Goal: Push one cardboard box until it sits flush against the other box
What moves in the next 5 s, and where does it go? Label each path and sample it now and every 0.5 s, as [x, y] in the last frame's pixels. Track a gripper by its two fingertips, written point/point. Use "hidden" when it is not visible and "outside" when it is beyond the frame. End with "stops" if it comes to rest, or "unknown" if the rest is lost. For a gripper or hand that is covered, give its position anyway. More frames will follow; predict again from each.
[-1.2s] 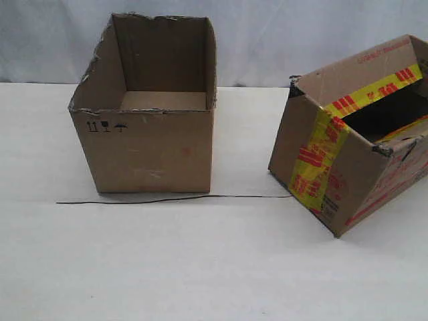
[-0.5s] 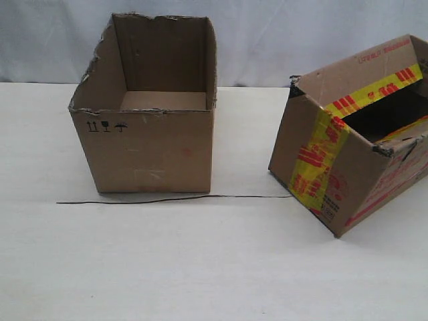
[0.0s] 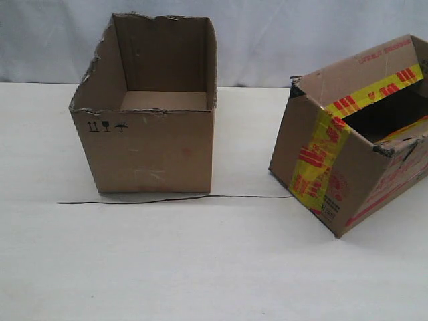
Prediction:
cardboard box with yellow tape: [359, 134] [359, 134] [359, 134] [355, 131] [338, 121] [299, 114] [277, 112] [280, 112] [277, 110] stops
robot's right gripper: outside outside outside outside [403, 101]/[403, 101] [322, 98]/[322, 98] [300, 95]/[300, 95] [359, 89]/[359, 89] [304, 134]/[304, 134] [313, 116]/[313, 116] [385, 52]/[385, 52]

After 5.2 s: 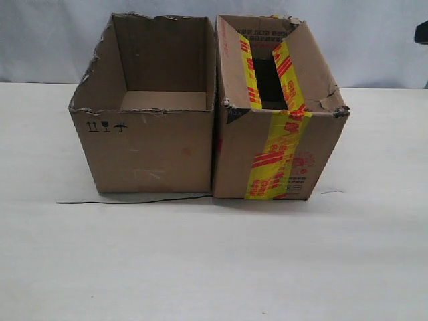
robot's right gripper: [420, 30]/[420, 30] outside outside outside outside outside outside stops

